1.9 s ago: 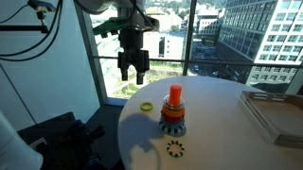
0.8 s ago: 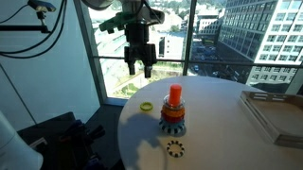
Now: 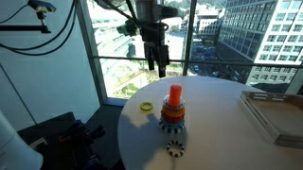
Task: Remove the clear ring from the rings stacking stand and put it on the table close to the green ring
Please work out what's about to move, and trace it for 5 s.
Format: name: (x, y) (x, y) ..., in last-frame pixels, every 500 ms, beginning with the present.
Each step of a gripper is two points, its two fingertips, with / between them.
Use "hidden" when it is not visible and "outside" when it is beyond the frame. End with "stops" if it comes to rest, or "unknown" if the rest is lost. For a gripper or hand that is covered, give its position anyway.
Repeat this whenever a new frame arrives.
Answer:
clear ring: (174, 102) (174, 102) (174, 102) (174, 102) (174, 102) (174, 102) (174, 102) (174, 102) (176, 100) (178, 95) (180, 83)
gripper: (162, 77)/(152, 71) (168, 89)/(161, 79) (170, 96)/(164, 85) (169, 97)/(164, 86) (170, 101)/(164, 90) (170, 106)/(165, 94) (170, 109)/(165, 97) (172, 109)/(167, 96) (173, 109)/(168, 97) (176, 104)/(171, 92) (178, 92)/(173, 80)

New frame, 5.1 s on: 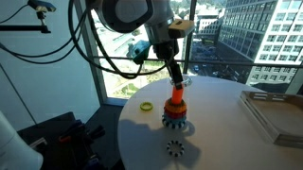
clear ring: (181, 82) (173, 82) (165, 82) (159, 86) (157, 96) (157, 103) (156, 106) stops
gripper: (179, 90)/(173, 79) (174, 77)/(167, 66) (162, 81)/(156, 71) (157, 92)/(152, 82) (156, 103)/(151, 92) (156, 110)/(152, 100) (155, 113)/(151, 103) (155, 114)/(151, 103) (152, 114)/(148, 103) (149, 106)/(144, 96) (150, 98)/(143, 89)

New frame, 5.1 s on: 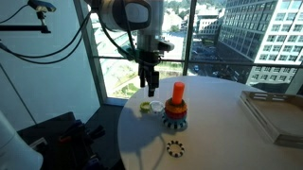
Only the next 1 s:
gripper: (150, 97)/(143, 88) (148, 81)/(139, 75) (145, 63)/(135, 58)

